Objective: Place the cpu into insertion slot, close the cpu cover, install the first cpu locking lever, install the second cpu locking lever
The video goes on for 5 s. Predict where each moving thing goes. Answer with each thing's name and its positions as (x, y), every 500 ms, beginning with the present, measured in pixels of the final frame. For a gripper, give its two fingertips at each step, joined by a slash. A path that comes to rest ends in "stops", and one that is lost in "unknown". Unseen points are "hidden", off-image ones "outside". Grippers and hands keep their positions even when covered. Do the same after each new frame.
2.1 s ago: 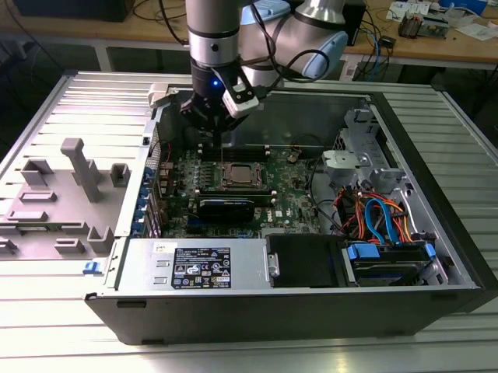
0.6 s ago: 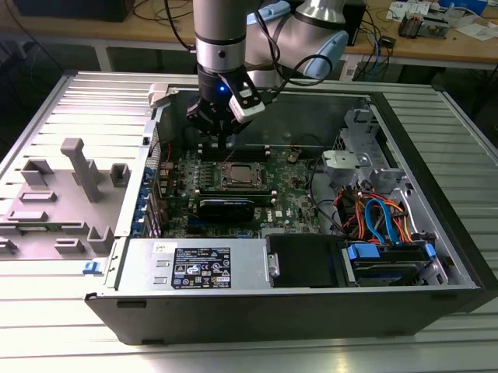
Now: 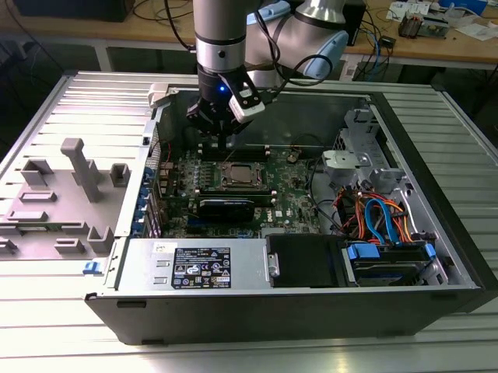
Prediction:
gripper: (222, 148)/(222, 148) (222, 148)/(222, 148) (225, 149)/(225, 149) (227, 149)/(227, 149) (227, 148)/(227, 148) (227, 148)/(227, 148) (229, 148)/(229, 148) (231, 149)/(231, 149) (234, 150)/(234, 150) (237, 151)/(237, 151) (239, 152)/(239, 152)

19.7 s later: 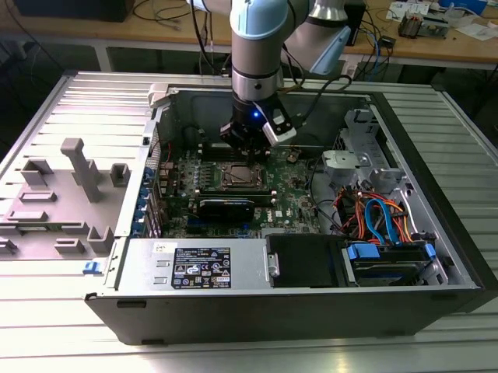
gripper: (250, 161)/(250, 161) (250, 159)/(250, 159) (250, 160)/(250, 160) (250, 161)/(250, 161) (250, 163)/(250, 163) (250, 163)/(250, 163) (250, 160)/(250, 160) (246, 159)/(246, 159) (240, 158)/(240, 158) (236, 157)/(236, 158) (236, 157)/(236, 157)

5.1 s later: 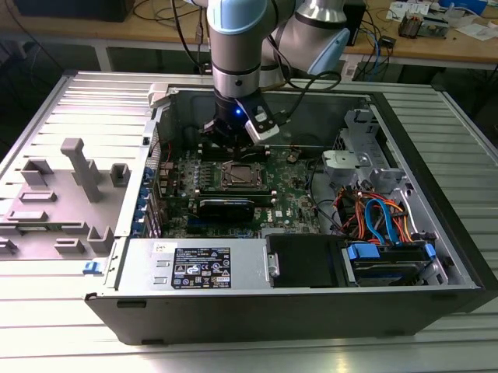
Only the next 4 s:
gripper: (236, 157)/(236, 157) (237, 157)/(237, 157) (239, 158)/(238, 158) (241, 157)/(241, 157) (241, 157)/(241, 157) (241, 156)/(241, 156) (244, 156)/(243, 156) stops

